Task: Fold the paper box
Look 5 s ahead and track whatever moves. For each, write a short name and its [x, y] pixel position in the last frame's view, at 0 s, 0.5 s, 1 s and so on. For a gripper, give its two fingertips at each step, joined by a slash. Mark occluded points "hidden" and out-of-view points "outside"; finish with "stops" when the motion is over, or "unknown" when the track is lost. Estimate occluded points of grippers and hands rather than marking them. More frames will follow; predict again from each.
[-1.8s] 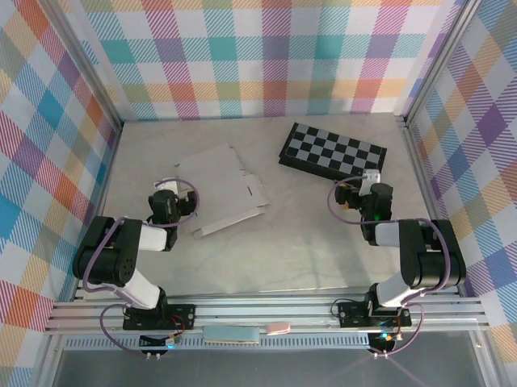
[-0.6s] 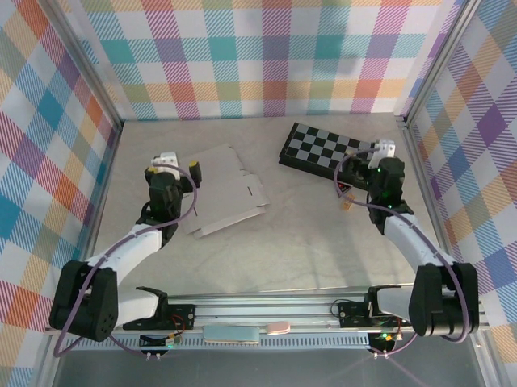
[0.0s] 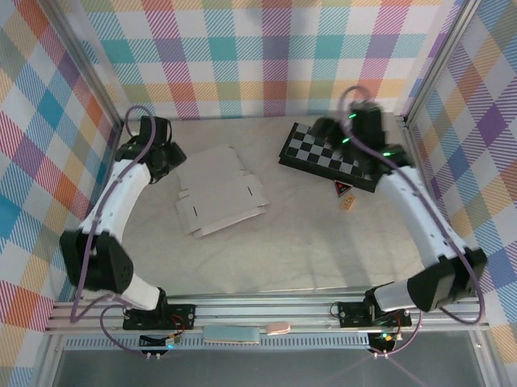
white paper box: [219, 190] [228, 190] [240, 192] [246, 193] [246, 193] [244, 189] [240, 183] [240, 171] [239, 160] [240, 152] [251, 144]
robot's left gripper: [162, 167]/[176, 157] [197, 199]/[201, 196] [221, 201]/[229, 196] [203, 196]/[210, 189] [207, 204]/[214, 198] [210, 207]/[218, 201] [206, 198]/[217, 190] [217, 167]/[233, 172] [200, 164]/[220, 175] [210, 155]/[221, 162] [220, 151]/[220, 151]
robot's right gripper: [316, 128]/[334, 139] [257, 205]/[270, 217] [276, 211]/[287, 225] [274, 206]/[281, 218] [275, 210]/[282, 222] [271, 204]/[276, 213] [269, 196]/[269, 196] [262, 147]/[262, 147] [261, 140]/[261, 140] [261, 141]/[261, 141] [265, 104]/[273, 125]

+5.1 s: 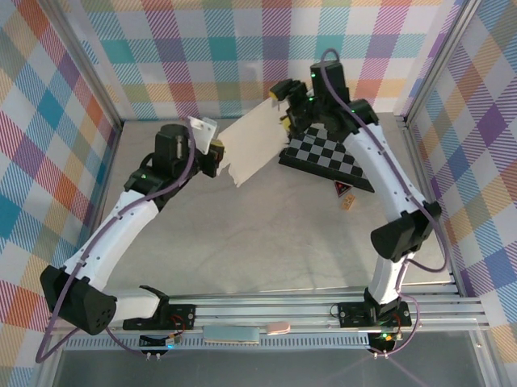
white paper box: [254, 142] [273, 173] [274, 190] [274, 201] [273, 202] [273, 203] [273, 203] [272, 203] [273, 203] stops
robot's left gripper: [220, 146]/[221, 147] [238, 167]/[238, 167] [240, 182]/[240, 182] [241, 184]/[241, 184] [242, 185]/[242, 185] [241, 185]/[241, 185] [240, 185]/[240, 185] [232, 175]/[243, 179] [231, 163]/[239, 159] [237, 169]/[245, 165] [242, 168]/[250, 164]
robot's right gripper: [273, 95]/[282, 117] [317, 91]/[325, 113] [290, 148]/[296, 166] [271, 150]/[275, 165] [267, 160]/[269, 169] [266, 163]/[267, 168] [266, 165]/[267, 168] [269, 167]/[269, 167] stops

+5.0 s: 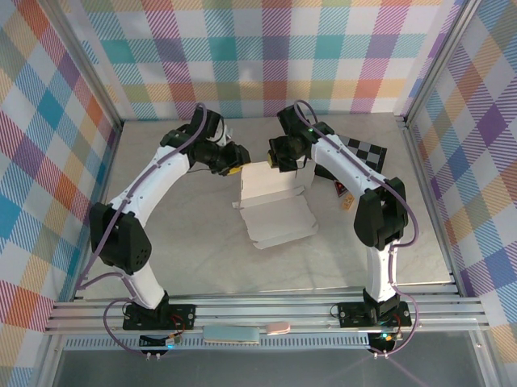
white paper box: [275, 200] [273, 202] [273, 202] [273, 202] [273, 202] [273, 201] [274, 200] [278, 190] [282, 176] [280, 174] [281, 171]
robot's left gripper: [242, 168]/[250, 164] [240, 171]/[249, 165] [244, 183]/[252, 173] [230, 172]/[239, 162] [230, 152]/[239, 145] [243, 171]/[254, 166] [249, 168]/[260, 163] [202, 173]/[205, 168] [229, 179]/[231, 173] [240, 170]/[239, 163] [246, 169]/[245, 163]
robot's right gripper: [270, 163]/[270, 163] [271, 162]/[271, 162] [271, 162]/[271, 162] [271, 162]/[271, 162] [272, 161]/[272, 162] [272, 161]/[272, 162] [271, 162]/[271, 162] [282, 151]/[282, 151] [292, 139]/[292, 139] [295, 137]/[295, 138] [296, 134]/[296, 134]

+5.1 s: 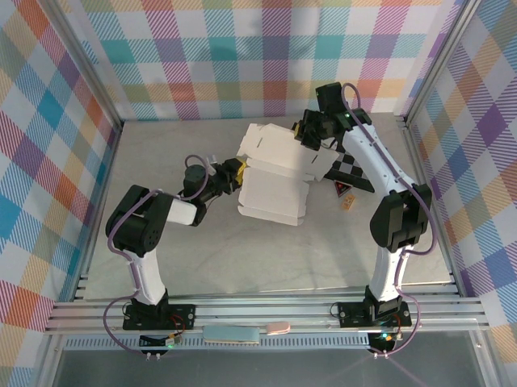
white paper box: [281, 171] [283, 173] [285, 178] [284, 187] [282, 195] [282, 197] [284, 212] [280, 209] [279, 200] stops
robot's left gripper: [247, 169]/[247, 163] [252, 173]/[254, 166] [243, 180]/[250, 173] [225, 187]/[236, 185] [226, 185]/[238, 186] [243, 181]/[244, 181] [224, 184]/[237, 184] [209, 205]/[214, 203] [226, 204]/[231, 204] [234, 205]/[242, 206] [238, 203]/[247, 205]
robot's right gripper: [296, 134]/[296, 134] [296, 135]/[296, 135] [293, 141]/[293, 141] [286, 154]/[286, 154] [282, 157]/[282, 157] [278, 159]/[278, 159] [277, 169]/[277, 170] [267, 171]/[267, 171] [263, 166]/[263, 167] stops

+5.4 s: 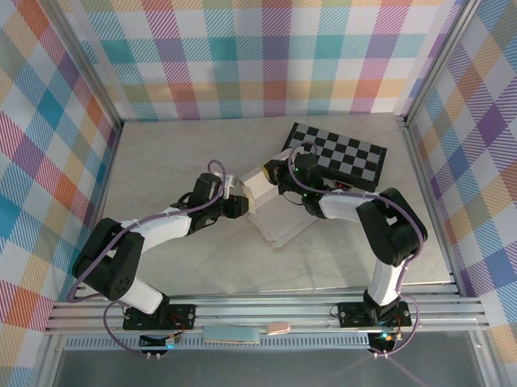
white paper box: [281, 197] [282, 198] [283, 198] [286, 198] [288, 198] [293, 201] [295, 199] [296, 199] [295, 197] [294, 194] [280, 195]
robot's left gripper: [237, 202]/[247, 203] [241, 198]/[251, 199] [244, 198]/[254, 199] [246, 196]/[256, 198] [250, 196]/[259, 197] [254, 197]/[260, 198] [257, 195]/[258, 195] [256, 194]/[257, 194] [256, 194]/[260, 194] [255, 191]/[256, 191] [235, 185]/[236, 186]
robot's right gripper: [262, 166]/[262, 166] [263, 166]/[263, 166] [263, 167]/[263, 167] [264, 167]/[264, 167] [270, 169]/[270, 169] [272, 171]/[272, 171] [276, 170]/[275, 170] [276, 170]/[276, 170] [276, 170]/[276, 170] [277, 168]/[277, 170] [305, 132]/[309, 149]

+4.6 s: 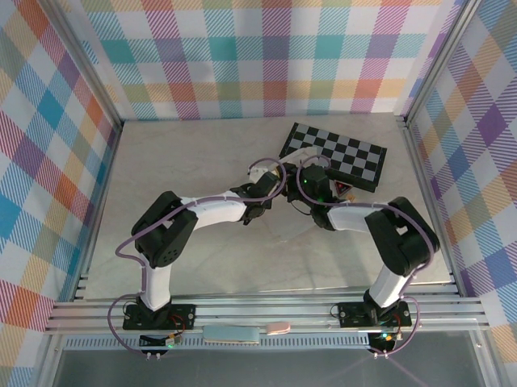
white paper box: [293, 193] [277, 196] [271, 202] [271, 205] [271, 205] [270, 205] [270, 205] [269, 204] [269, 203] [267, 202] [267, 198]
robot's left gripper: [254, 191]/[255, 191] [232, 184]/[233, 184] [236, 189]/[236, 189] stops
robot's right gripper: [277, 167]/[277, 175] [307, 125]/[313, 142] [292, 148]/[302, 161] [292, 166]/[300, 176] [288, 167]/[293, 173] [295, 183]/[303, 189] [292, 205]/[302, 210] [290, 203]/[297, 206] [288, 202]/[294, 205] [286, 199]/[291, 201] [280, 193]/[286, 195]

